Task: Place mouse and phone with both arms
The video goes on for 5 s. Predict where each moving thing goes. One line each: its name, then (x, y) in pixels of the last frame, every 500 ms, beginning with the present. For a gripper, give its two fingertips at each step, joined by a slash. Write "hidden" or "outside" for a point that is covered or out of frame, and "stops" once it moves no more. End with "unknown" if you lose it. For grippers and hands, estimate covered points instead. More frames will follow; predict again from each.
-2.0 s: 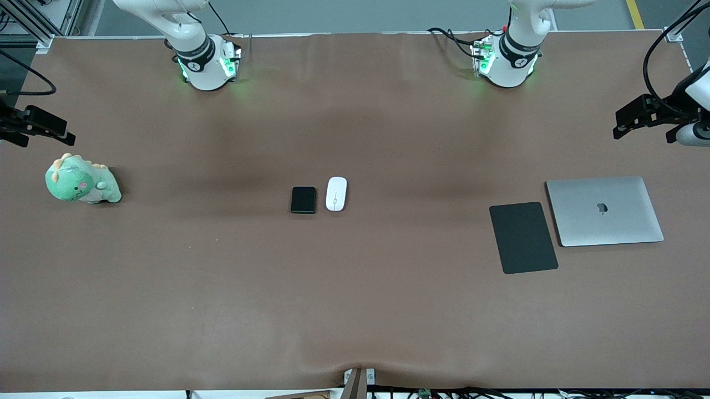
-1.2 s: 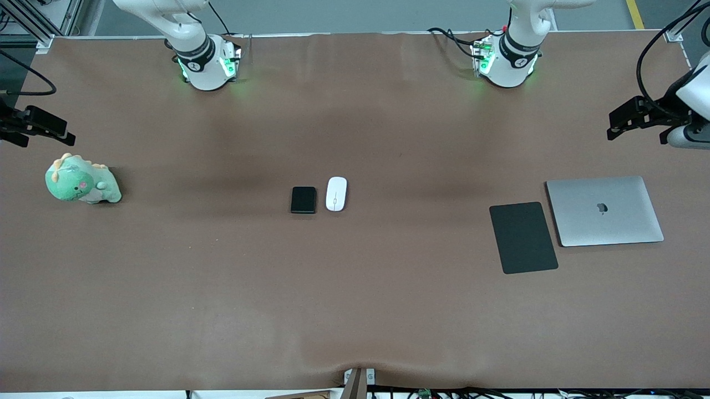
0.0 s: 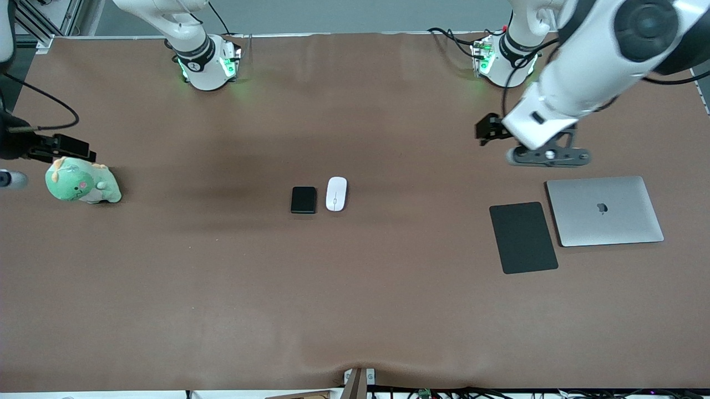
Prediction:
white computer mouse: (336, 194) (336, 194) (336, 194) (336, 194) (336, 194) (336, 194) (336, 194) (336, 194) (336, 194) (336, 194) (350, 207)
robot's left gripper: (481, 142)/(523, 144) (420, 141)/(460, 140) (357, 137)/(394, 137) (325, 138)/(359, 140) (308, 158)/(339, 160) (314, 176)/(344, 176) (317, 188)/(345, 191) (318, 192)/(346, 195) (320, 194)/(347, 196) (325, 196)/(342, 198) (329, 204)/(347, 205)
robot's right gripper: (56, 159)/(95, 158) (67, 166)/(104, 165) (86, 176)/(121, 175) (100, 183)/(133, 182) (109, 192)/(142, 191) (134, 199)/(164, 199) (159, 201)/(189, 202) (185, 201)/(215, 203) (203, 200)/(233, 202) (221, 201)/(251, 202) (243, 200)/(272, 201)

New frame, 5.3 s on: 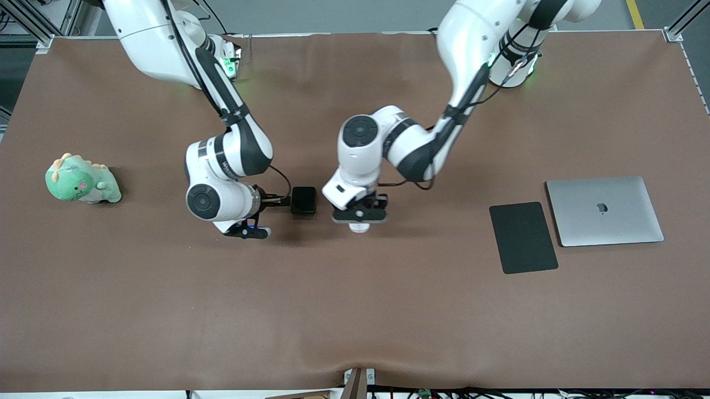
white computer mouse: (359, 216) (422, 233) (469, 245) (494, 248) (514, 247) (521, 251) (518, 252) (518, 251) (525, 249) stops
small black phone: (303, 199) (303, 199) (303, 199) (302, 201) (286, 205) (242, 211) (203, 213) (173, 207) (168, 200) (165, 197) (162, 195)
robot's left gripper: (348, 216)/(367, 216) (401, 231)/(423, 228) (455, 245)/(477, 241) (478, 246)/(501, 243) (504, 248)/(527, 249) (512, 249)/(534, 252) (508, 251)/(529, 255) (509, 249)/(529, 253) (516, 248)/(536, 254) (512, 252)/(532, 258) (517, 258)/(536, 260)
robot's right gripper: (258, 198)/(286, 200) (282, 200)/(309, 202) (292, 201)/(318, 203) (293, 202)/(315, 205) (280, 200)/(303, 205) (233, 211)/(256, 214) (194, 215)/(218, 218) (162, 209)/(185, 210) (158, 203)/(179, 203) (154, 198)/(175, 198) (148, 200)/(173, 201)

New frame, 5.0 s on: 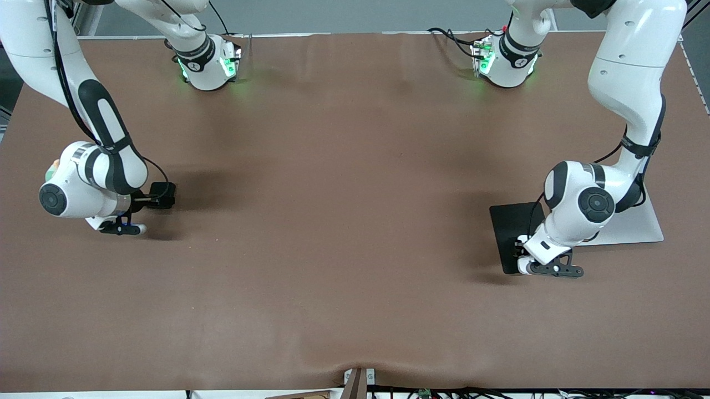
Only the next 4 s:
robot's left gripper: (517, 258)/(536, 260) (514, 257)/(539, 259) (530, 254)/(564, 256) (549, 227)/(588, 229) (572, 159)/(617, 160) (583, 128)/(631, 129) stops
robot's right gripper: (148, 200)/(173, 200) (133, 218)/(161, 218) (102, 249)/(133, 248) (66, 271)/(103, 269) (41, 261)/(82, 258) (33, 209)/(76, 204) (36, 164)/(79, 159) (38, 149)/(82, 146) (25, 147)/(71, 146)

